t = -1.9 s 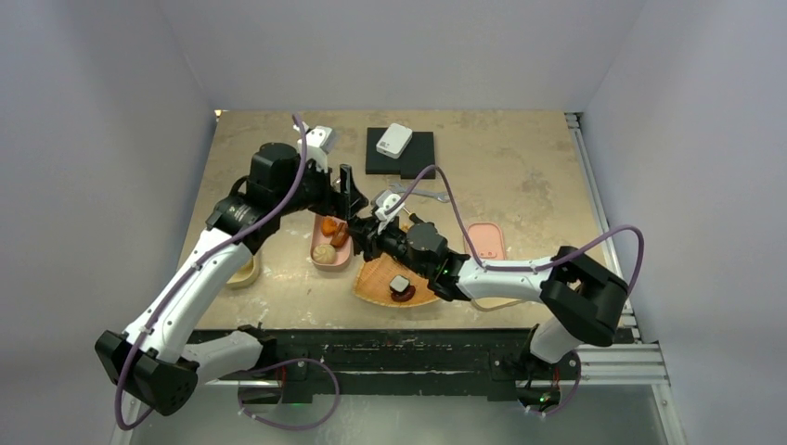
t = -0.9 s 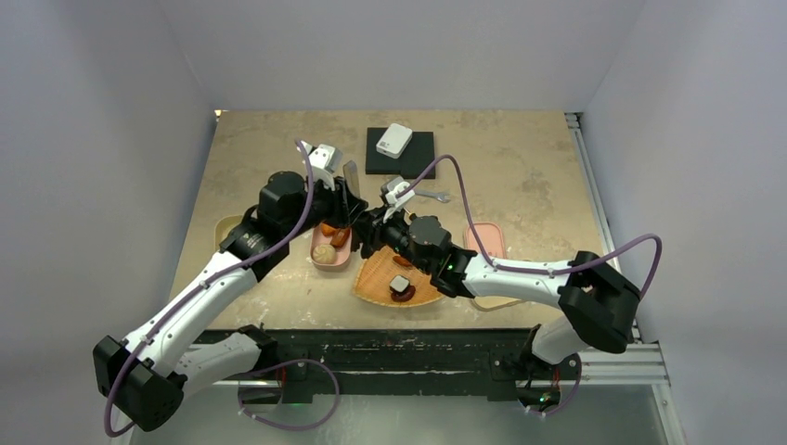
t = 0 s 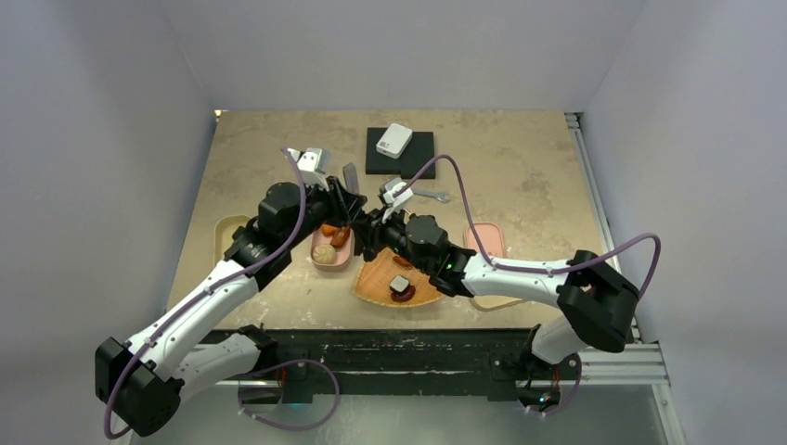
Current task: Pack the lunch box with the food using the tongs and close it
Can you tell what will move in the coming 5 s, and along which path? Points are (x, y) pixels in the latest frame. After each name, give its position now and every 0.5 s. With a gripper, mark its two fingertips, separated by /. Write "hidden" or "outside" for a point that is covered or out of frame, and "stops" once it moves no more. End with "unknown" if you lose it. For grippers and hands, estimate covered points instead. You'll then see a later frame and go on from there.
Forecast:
metal tongs with black tips: (358, 211) (359, 214) (375, 227) (389, 238) (389, 245) (391, 249) (394, 251) (395, 252) stops
robot's left gripper: (358, 195)/(365, 197) (356, 193)/(361, 194) (381, 222)/(386, 225) (387, 224)/(395, 228) (389, 232)/(396, 236) (393, 231)/(400, 234) (393, 239)/(401, 242) (395, 240)/(403, 244) (397, 242)/(405, 245) stops
robot's right gripper: (351, 221)/(358, 216) (364, 213)/(388, 201) (428, 197)/(460, 192) stops

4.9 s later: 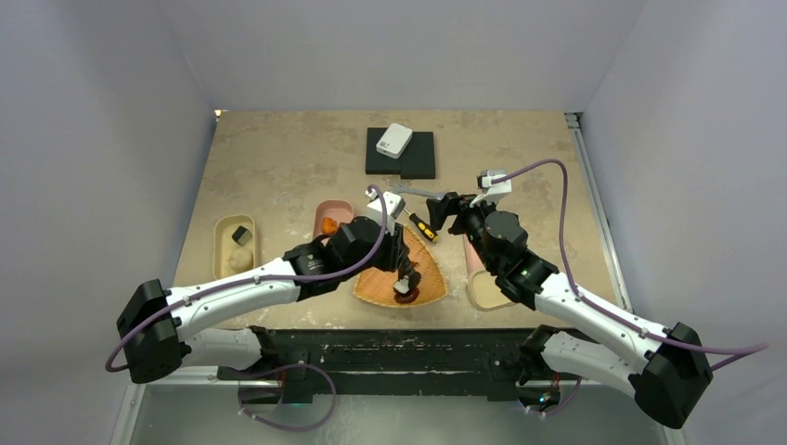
metal tongs with black tips: (401, 252) (404, 252) (402, 254) (401, 256) (401, 257) (391, 246) (380, 230) (385, 226) (387, 227) (389, 226) (397, 225)
white-topped sushi piece: (403, 285) (403, 285) (403, 285) (402, 286) (401, 288) (393, 281) (385, 272) stops
dark red curved sausage: (407, 297) (407, 297) (407, 297) (406, 298) (406, 299) (398, 294) (389, 289) stops
robot's left gripper: (401, 246)/(409, 249) (404, 245)/(412, 249) (399, 245)/(409, 251) (403, 249)/(409, 254) (411, 253)/(415, 257) (389, 237)/(393, 240) (382, 227)/(386, 229) (385, 217)/(390, 218) (386, 222)/(391, 223) (379, 217)/(399, 223) (369, 210)/(395, 226)
robot's right gripper: (429, 199)/(460, 195) (429, 199)/(460, 195) (429, 199)/(460, 195) (429, 198)/(460, 195) (431, 200)/(463, 197) (432, 200)/(463, 197) (432, 201)/(464, 198) (398, 228)/(422, 206) (380, 247)/(397, 228) (387, 237)/(388, 236) (410, 224)/(412, 221)

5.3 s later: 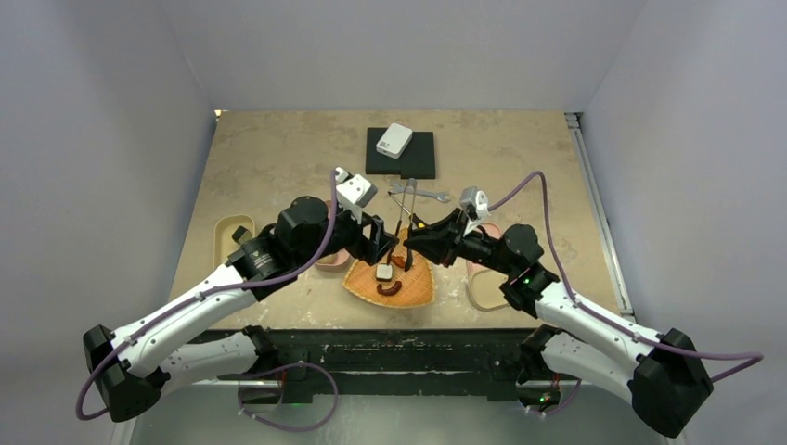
metal tongs with black tips: (403, 225) (403, 219) (402, 212) (401, 208) (401, 208) (402, 220) (405, 240) (406, 251) (409, 248) (405, 245) (394, 247)
robot's left gripper: (377, 220)/(398, 238) (386, 235)/(396, 245) (383, 227)/(385, 228) (376, 222)/(378, 224) (366, 213)/(369, 215) (379, 226)/(380, 228) (398, 256)/(399, 258) (401, 265)/(402, 268) (400, 255)/(402, 264) (365, 230)/(383, 256) (307, 200)/(341, 209)
robot's right gripper: (405, 238)/(407, 233) (403, 234)/(405, 229) (405, 226)/(408, 222) (417, 228)/(419, 224) (415, 226)/(418, 222) (407, 225)/(423, 203) (414, 242)/(413, 207) (405, 236)/(400, 216) (405, 227)/(403, 219) (412, 212)/(413, 204) (395, 219)/(399, 214)

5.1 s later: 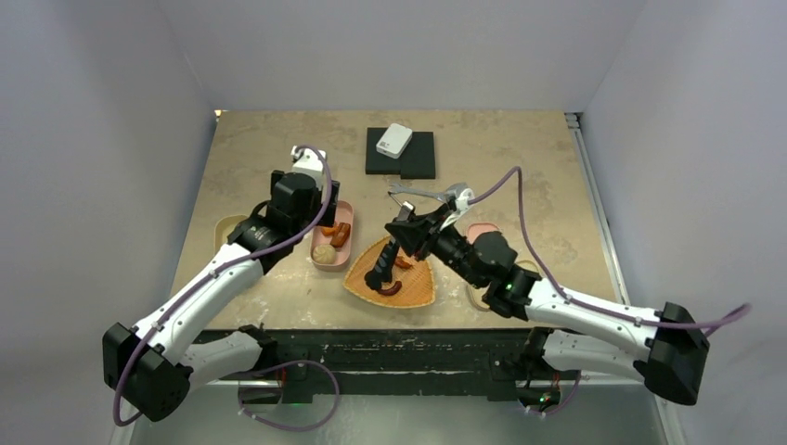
metal tongs with black tips: (391, 247) (389, 253) (390, 249) (390, 247) (388, 248) (386, 249) (385, 249) (385, 249) (383, 250) (375, 241) (361, 231)
robot's right gripper: (387, 223)/(392, 219) (384, 230)/(392, 228) (388, 223)/(396, 221) (388, 222)/(397, 221) (385, 225)/(395, 223) (382, 225)/(389, 224) (382, 226)/(390, 225) (384, 224)/(392, 223) (381, 225)/(389, 224) (373, 217)/(382, 216) (351, 209)/(360, 207)

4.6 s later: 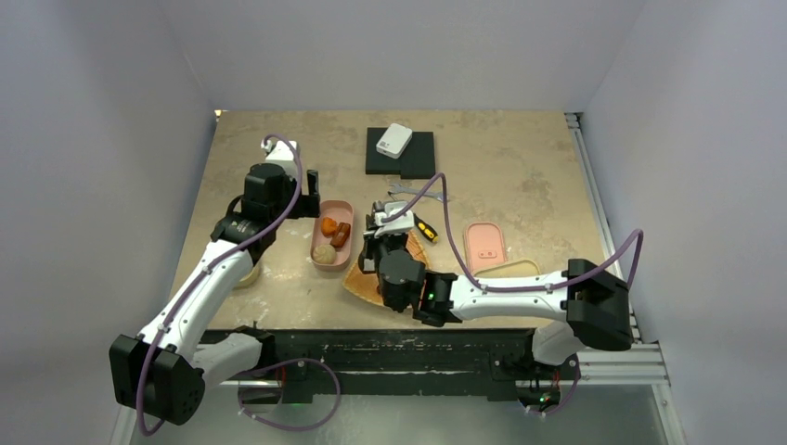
metal tongs with black tips: (373, 238) (357, 229) (342, 219) (326, 209) (323, 204) (320, 198) (320, 196) (320, 195) (323, 193) (337, 183) (372, 206)
white-topped sushi piece: (370, 264) hidden hidden hidden hidden hidden hidden hidden hidden (336, 213) (336, 213)
robot's left gripper: (285, 195)/(319, 197) (282, 196)/(315, 198) (277, 196)/(311, 196) (274, 195)/(308, 195) (263, 194)/(298, 192) (263, 194)/(298, 192) (262, 194)/(297, 192) (263, 194)/(298, 192) (263, 194)/(298, 192) (264, 194)/(299, 192) (270, 195)/(304, 194)
robot's right gripper: (368, 214)/(377, 213) (346, 208)/(354, 206) (333, 199)/(341, 197) (325, 186)/(333, 184) (324, 173)/(332, 171) (318, 167)/(326, 165) (316, 167)/(324, 165) (315, 166)/(323, 163) (315, 166)/(324, 163) (331, 154)/(340, 152) (367, 178)/(375, 176)

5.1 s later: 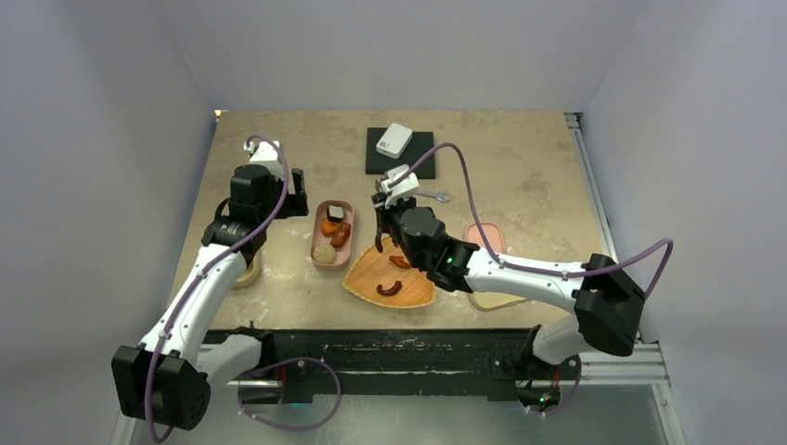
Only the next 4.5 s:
metal tongs with black tips: (381, 216) (391, 229) (391, 235) (391, 241) (391, 243) (391, 245) (394, 245) (398, 242) (383, 235) (332, 227)
reddish-brown meat piece: (401, 262) (401, 262) (400, 264) (398, 267) (399, 267) (400, 268) (401, 268) (401, 267) (384, 260) (333, 251)
yellow lunch box tray: (239, 253) (239, 253) (239, 253) (242, 253) (261, 249) (290, 237) (298, 231) stops
robot's left gripper: (271, 196)/(305, 195) (276, 200)/(309, 199) (252, 220)/(283, 212) (252, 239)/(279, 233) (274, 239)/(276, 239) (315, 224)/(316, 224) (320, 221)/(321, 221) (312, 219)/(324, 217) (280, 195)/(305, 189) (257, 188)/(284, 180)
robot's right gripper: (373, 195)/(381, 191) (380, 210)/(387, 206) (375, 217)/(382, 212) (376, 226)/(383, 220) (375, 226)/(381, 221) (382, 225)/(388, 221) (383, 226)/(394, 221) (394, 224)/(397, 222) (384, 216)/(388, 214) (322, 206)/(326, 204)

